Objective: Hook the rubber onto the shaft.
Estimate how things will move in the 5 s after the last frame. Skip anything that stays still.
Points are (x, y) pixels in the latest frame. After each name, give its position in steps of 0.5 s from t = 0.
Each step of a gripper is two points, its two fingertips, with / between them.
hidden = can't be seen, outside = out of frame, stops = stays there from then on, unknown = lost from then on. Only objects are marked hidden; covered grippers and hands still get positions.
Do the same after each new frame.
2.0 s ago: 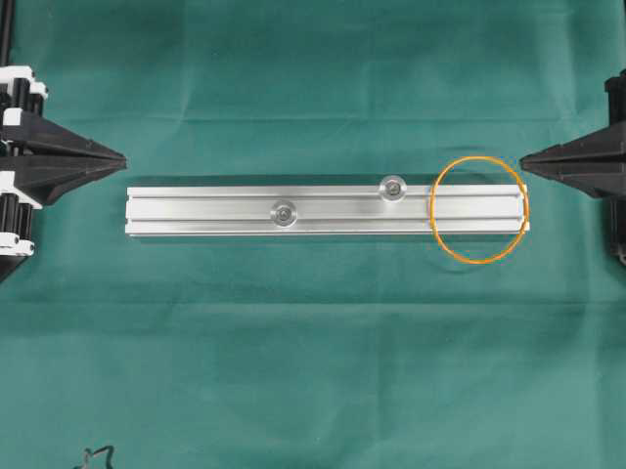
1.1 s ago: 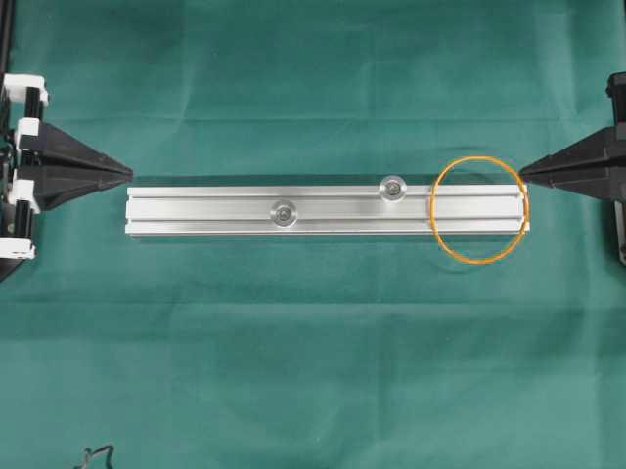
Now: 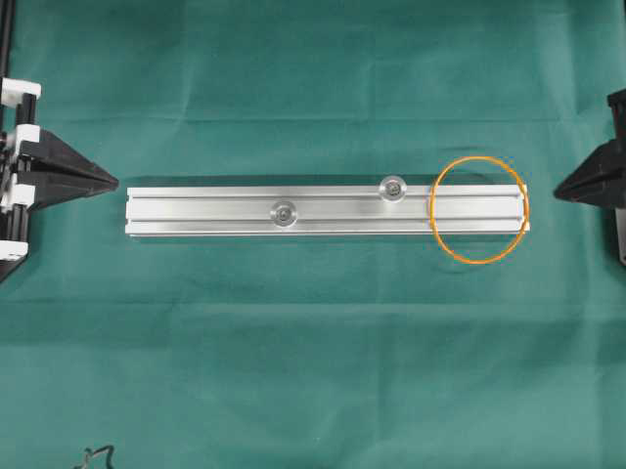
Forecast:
robot's right gripper: (556, 200)/(556, 198) (605, 202)/(605, 200) (605, 200)/(606, 198) (600, 220)/(603, 180) (598, 231)/(603, 159) (595, 230)/(600, 158) (563, 231)/(568, 159) (512, 233)/(517, 161) (505, 232)/(511, 160) (505, 234)/(511, 162) (496, 258)/(499, 189)

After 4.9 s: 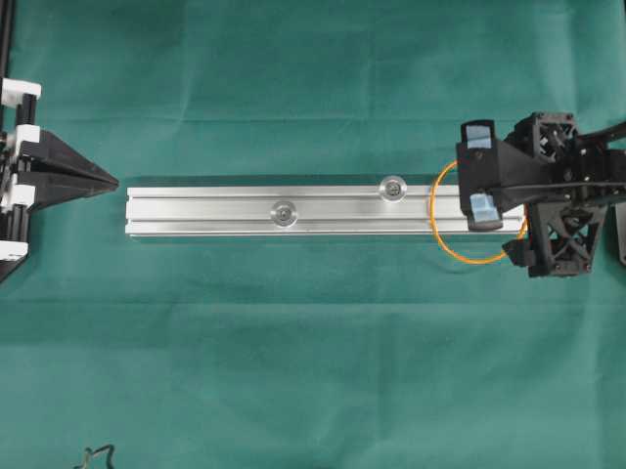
orange rubber band: (479, 210) (479, 210) (479, 210) (479, 210) (479, 210) (479, 210) (479, 210) (481, 209) (489, 195) (492, 189) (489, 187)
robot's right gripper: (499, 254)/(502, 184) (485, 274)/(485, 207) (479, 293)/(478, 229) (476, 299)/(474, 237) (475, 299)/(473, 238) (477, 270)/(477, 266) (477, 270)/(477, 265) (484, 263)/(484, 258) (498, 240)/(498, 235) (503, 232)/(503, 227) (501, 229)/(500, 224)

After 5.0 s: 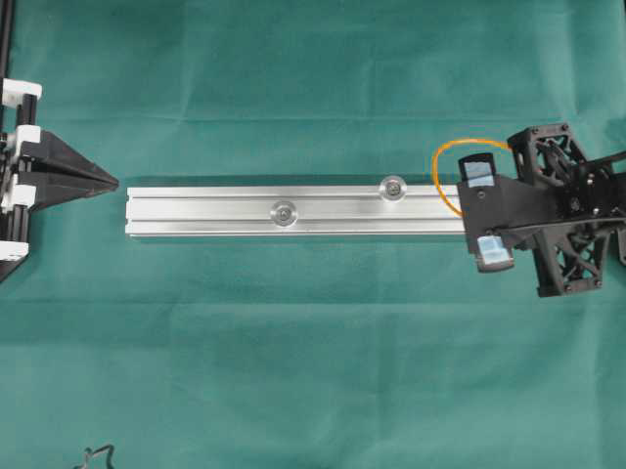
orange rubber band: (489, 187) (450, 186) (408, 189) (399, 191) (397, 191) (397, 192) (393, 196) (391, 198) (388, 202) (387, 213) (391, 228)
robot's right gripper: (500, 229)/(499, 224) (459, 230)/(458, 225) (419, 234)/(419, 229) (407, 233)/(407, 228) (407, 233)/(407, 228) (408, 235)/(408, 230) (402, 239)/(401, 234) (401, 239)/(401, 234) (396, 241)/(396, 236) (395, 255)/(395, 250) (397, 280)/(397, 275)

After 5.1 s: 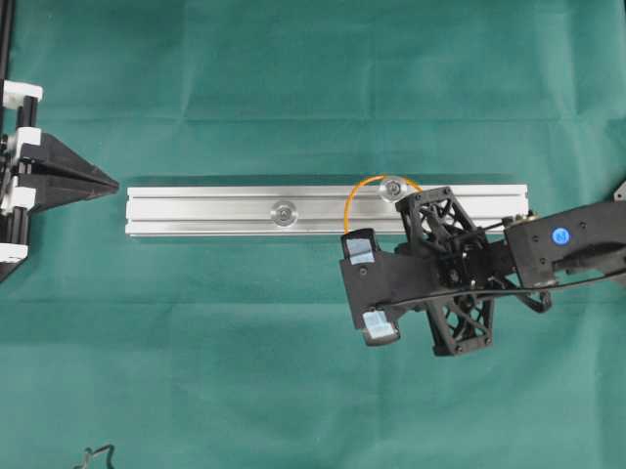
orange rubber band: (392, 231) (398, 241) (401, 245) (400, 245) (399, 245) (395, 245) (397, 245) (392, 241) (372, 232) (356, 219) (343, 209)
robot's right gripper: (398, 284)/(397, 279) (403, 306)/(403, 300) (407, 315)/(406, 310) (407, 315)/(406, 310) (399, 318)/(400, 313) (395, 319)/(397, 315) (393, 316)/(397, 313) (386, 314)/(390, 311) (339, 290)/(343, 288) (307, 265)/(311, 263) (283, 245)/(288, 243)

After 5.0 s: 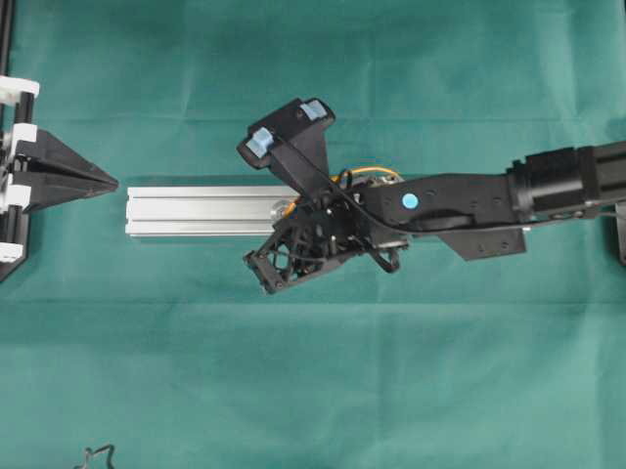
orange rubber band: (343, 209) (337, 203) (333, 200) (333, 201) (333, 201) (333, 202) (333, 203) (338, 205) stops
robot's right gripper: (283, 244)/(287, 242) (267, 228)/(272, 226) (256, 220)/(261, 219) (256, 220)/(260, 219) (259, 224)/(263, 222) (256, 226)/(260, 225) (255, 227)/(259, 225) (266, 239)/(270, 237) (296, 239)/(299, 237) (316, 237)/(320, 235) (323, 237)/(327, 235)

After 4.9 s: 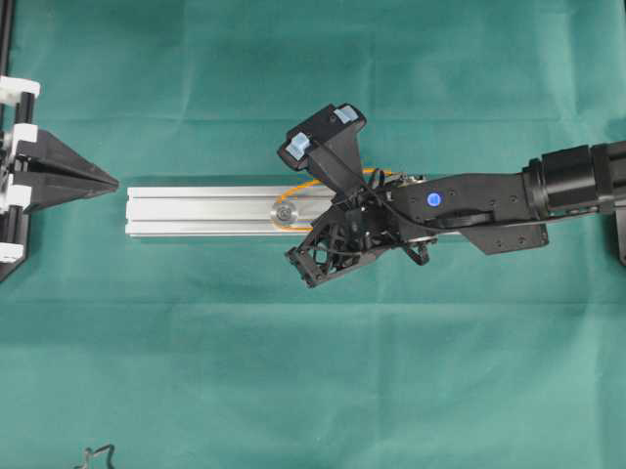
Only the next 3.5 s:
robot's right gripper: (323, 237)/(327, 235) (321, 238)/(329, 234) (298, 248)/(351, 220) (298, 248)/(350, 220) (304, 237)/(357, 204) (330, 221)/(385, 186) (331, 221)/(386, 185) (340, 233)/(377, 175)

